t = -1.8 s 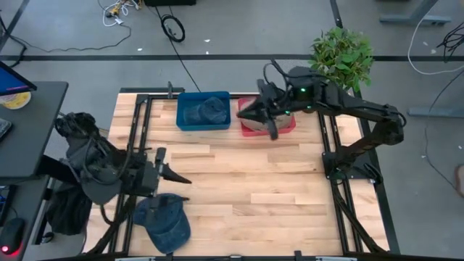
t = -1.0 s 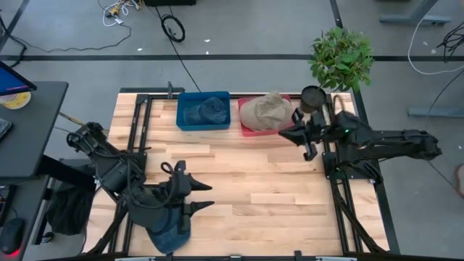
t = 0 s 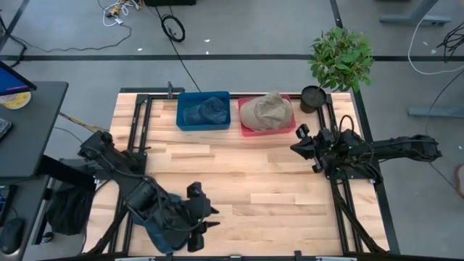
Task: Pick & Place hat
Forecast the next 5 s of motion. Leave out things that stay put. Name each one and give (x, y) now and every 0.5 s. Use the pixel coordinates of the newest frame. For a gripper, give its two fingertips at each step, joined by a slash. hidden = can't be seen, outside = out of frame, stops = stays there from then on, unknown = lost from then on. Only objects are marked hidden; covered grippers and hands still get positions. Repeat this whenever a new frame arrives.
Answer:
robot's left gripper: (218, 213)/(219, 223) (214, 255)/outside outside (189, 259)/outside (190, 252)/outside (184, 247)/outside (183, 247)/outside (181, 240)/(187, 254) stops

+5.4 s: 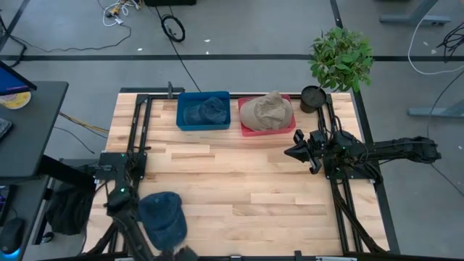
dark blue baseball cap: (160, 220) (160, 220) (160, 220) (160, 220) (160, 220) (160, 220) (160, 220) (160, 220) (161, 219) (162, 218) (168, 207)
robot's left gripper: (187, 260)/outside outside (232, 259)/outside outside (177, 248)/(183, 256) (163, 233)/(168, 242) (158, 222)/(165, 238) (160, 223)/(166, 238) (160, 221)/(166, 234) (164, 226)/(164, 227) (169, 217)/(169, 217)

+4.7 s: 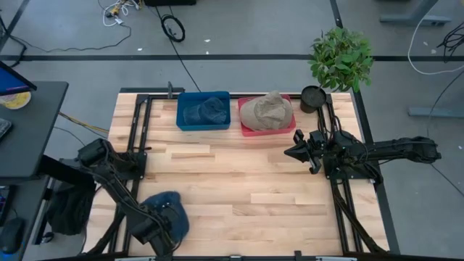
dark blue baseball cap: (163, 217) (171, 199) (194, 159) (198, 127) (201, 116) (203, 111) (205, 107) stops
robot's left gripper: (165, 226)/(165, 226) (171, 206)/(171, 206) (191, 170)/(191, 170) (203, 131)/(204, 131) (206, 109)/(206, 109) (209, 102)/(210, 102) (212, 109)/(212, 109) (211, 102)/(212, 102) (213, 106)/(213, 106) (214, 108)/(219, 108) (204, 100)/(212, 101)

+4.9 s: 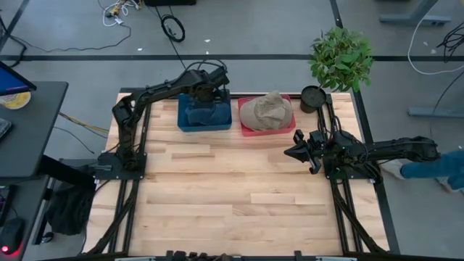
robot's left gripper: (207, 101)/(216, 101) (201, 98)/(201, 98) (199, 117)/(199, 117) (202, 101)/(202, 101) (216, 104)/(216, 104) (246, 140)/(246, 140) (233, 152)/(233, 152) (226, 150)/(226, 150) (194, 129)/(194, 129) (178, 127)/(178, 127) (155, 129)/(155, 129)

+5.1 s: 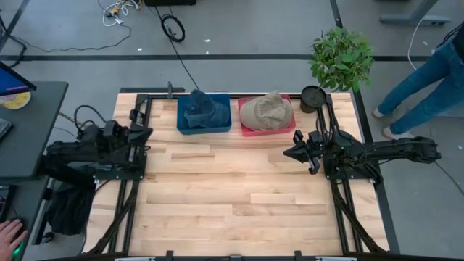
robot's left gripper: (153, 130)/(153, 131) (147, 137)/(147, 137) (166, 145)/(166, 145) (177, 152)/(177, 152) (181, 156)/(181, 156) stops

